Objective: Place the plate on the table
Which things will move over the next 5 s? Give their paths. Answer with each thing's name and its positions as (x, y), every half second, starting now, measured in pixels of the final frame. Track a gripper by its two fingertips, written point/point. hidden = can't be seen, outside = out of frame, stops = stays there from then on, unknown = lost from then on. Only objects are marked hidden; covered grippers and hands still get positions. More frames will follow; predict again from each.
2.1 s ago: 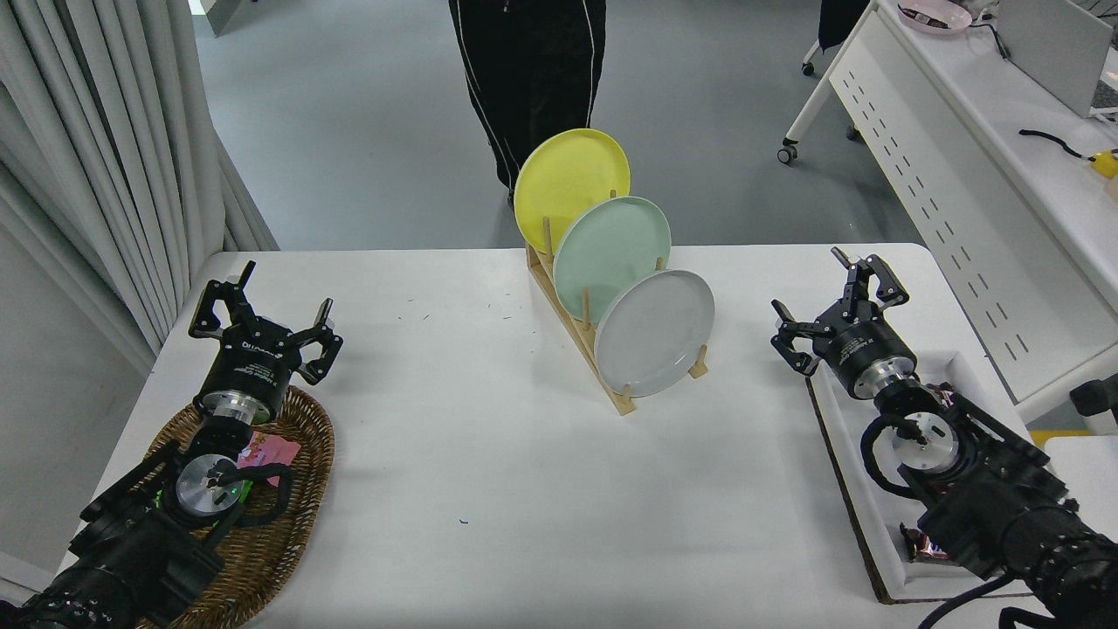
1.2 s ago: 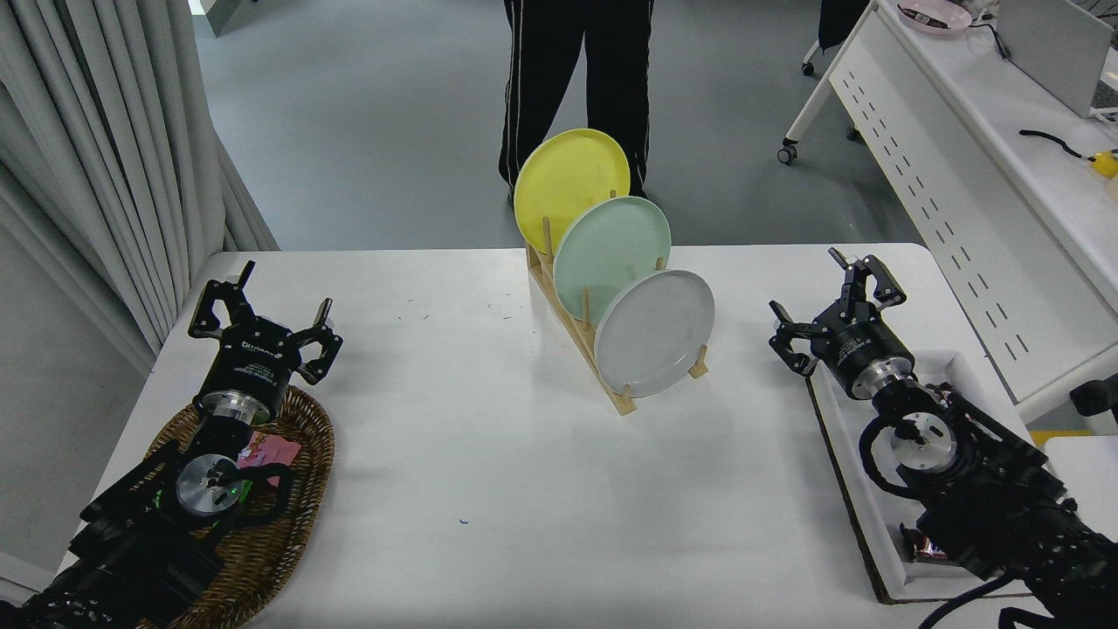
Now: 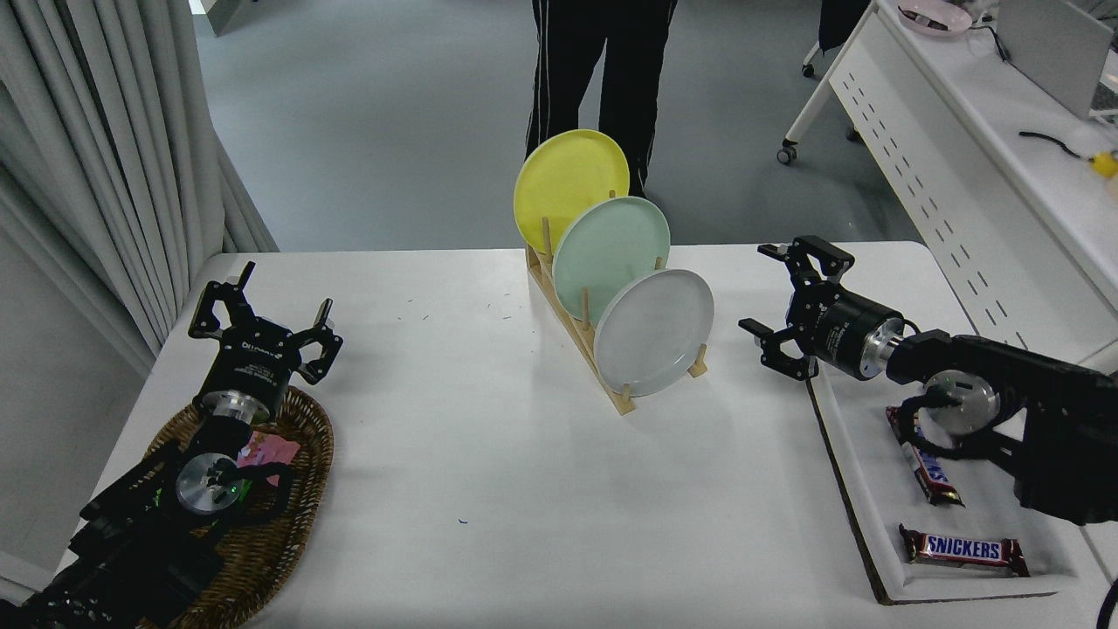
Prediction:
robot's right gripper: (768, 245)/(748, 312) (747, 256)/(749, 327) (693, 251)/(706, 322) (654, 237)/(673, 305) (659, 220)/(674, 287) (649, 243)/(655, 277) (646, 247)/(650, 272) (648, 251)/(651, 270) (650, 258)/(652, 270) stops

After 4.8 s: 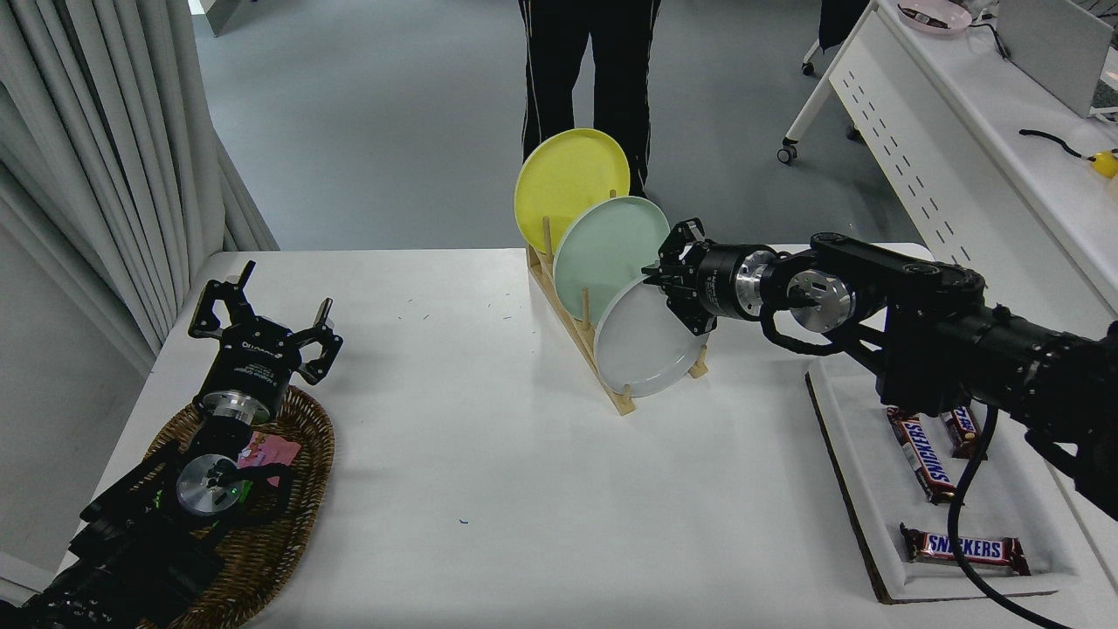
grey plate: (653, 332) (645, 331) (632, 310) (585, 242) (505, 254) (486, 338) (514, 451) (560, 537) (581, 557) (587, 554) (591, 556)
robot's right gripper: (652, 262)/(653, 267) (651, 262)/(651, 262) (648, 241)/(648, 241) (618, 152)/(618, 152) (561, 170)/(561, 170) (539, 255)/(539, 255) (573, 378)/(573, 378) (609, 478)/(609, 478) (629, 500)/(629, 500) (634, 494)/(633, 494) (655, 456)/(621, 508)

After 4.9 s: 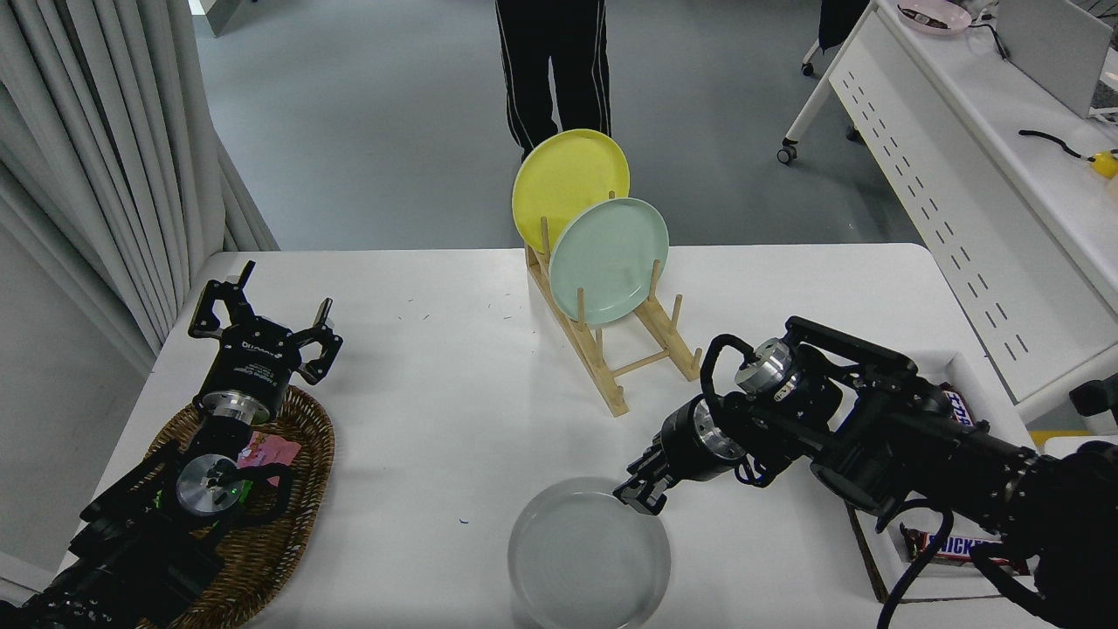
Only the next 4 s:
robot's right gripper: (655, 458)/(622, 511) (598, 385)/(567, 441) (556, 230)/(515, 296) (708, 93)/(642, 148) (801, 143)/(740, 198) (862, 205)/(802, 253) (886, 245)/(821, 284) (866, 269)/(801, 308) (865, 281)/(798, 315)

